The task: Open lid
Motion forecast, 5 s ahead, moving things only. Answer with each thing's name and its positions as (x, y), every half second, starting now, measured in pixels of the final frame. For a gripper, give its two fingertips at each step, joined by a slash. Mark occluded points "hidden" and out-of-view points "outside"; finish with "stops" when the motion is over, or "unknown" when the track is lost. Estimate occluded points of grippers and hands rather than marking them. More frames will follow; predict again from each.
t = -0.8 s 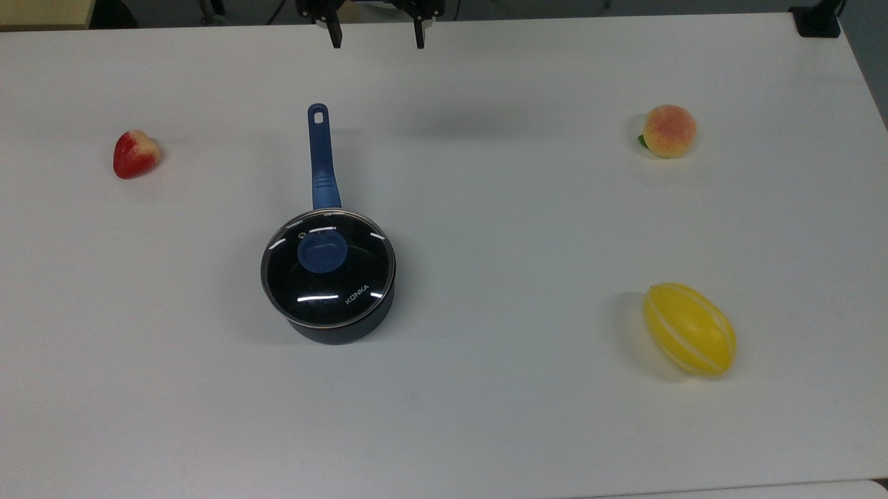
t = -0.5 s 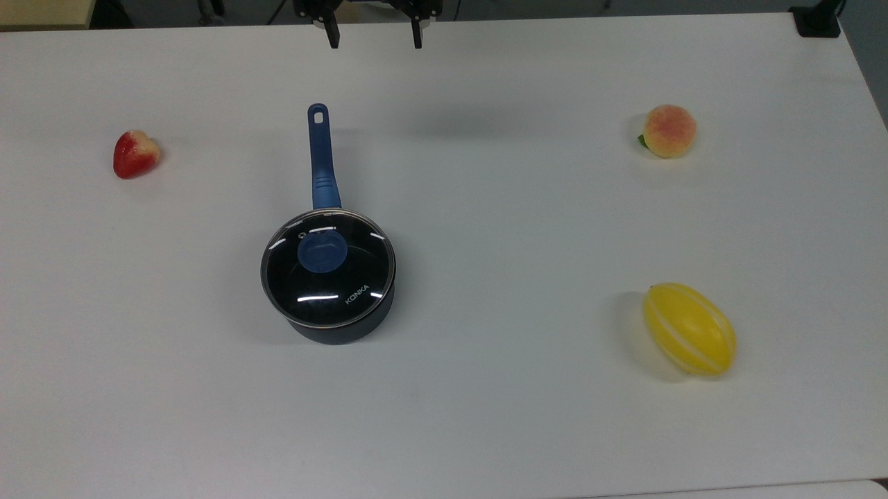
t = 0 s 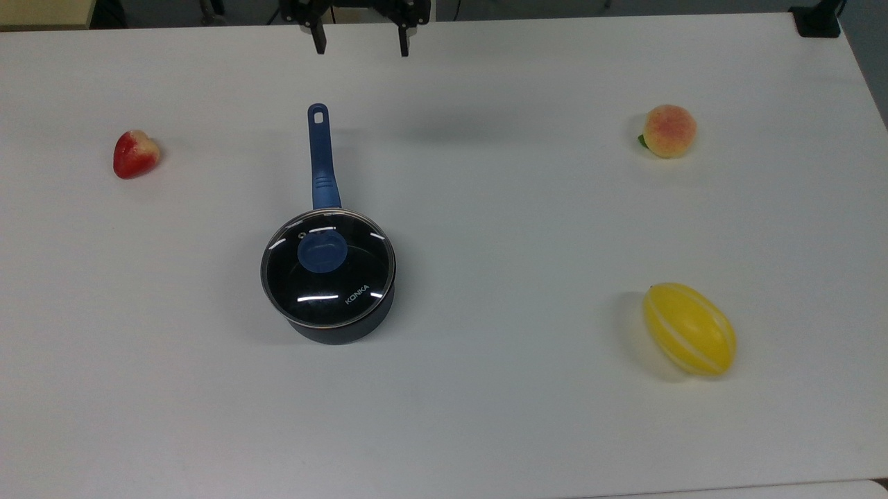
glass lid with blue knob: (327, 268) (327, 268) (327, 268) (327, 268) (327, 268) (327, 268) (331, 268) (333, 269) (322, 252) (344, 179) (385, 87)
gripper: (326, 49)/(402, 51) (296, 103)/(372, 109) (280, 164)/(355, 171) (283, 204)/(358, 208) (288, 236)/(360, 239) (293, 253)/(363, 255) (301, 258)/(358, 260) (305, 261)/(353, 262) (293, 248)/(343, 250) (300, 149)/(352, 151) (358, 77)/(406, 76)

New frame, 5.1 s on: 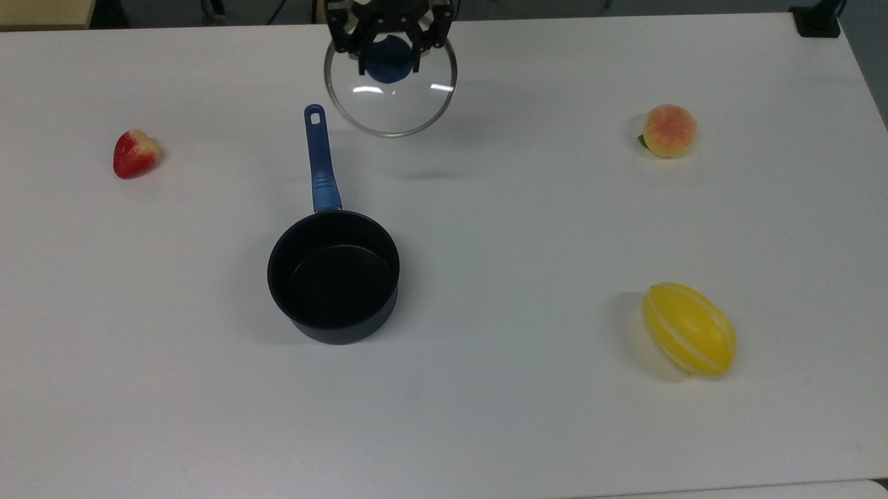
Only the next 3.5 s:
glass lid with blue knob: (391, 78) (403, 68) (402, 101) (401, 133) (397, 140) stops
gripper: (364, 71)/(411, 68) (384, 64)/(424, 59) (384, 99)/(421, 93) (382, 125)/(419, 120) (375, 125)/(417, 120) (365, 108)/(423, 104) (371, 44)/(438, 44) outside

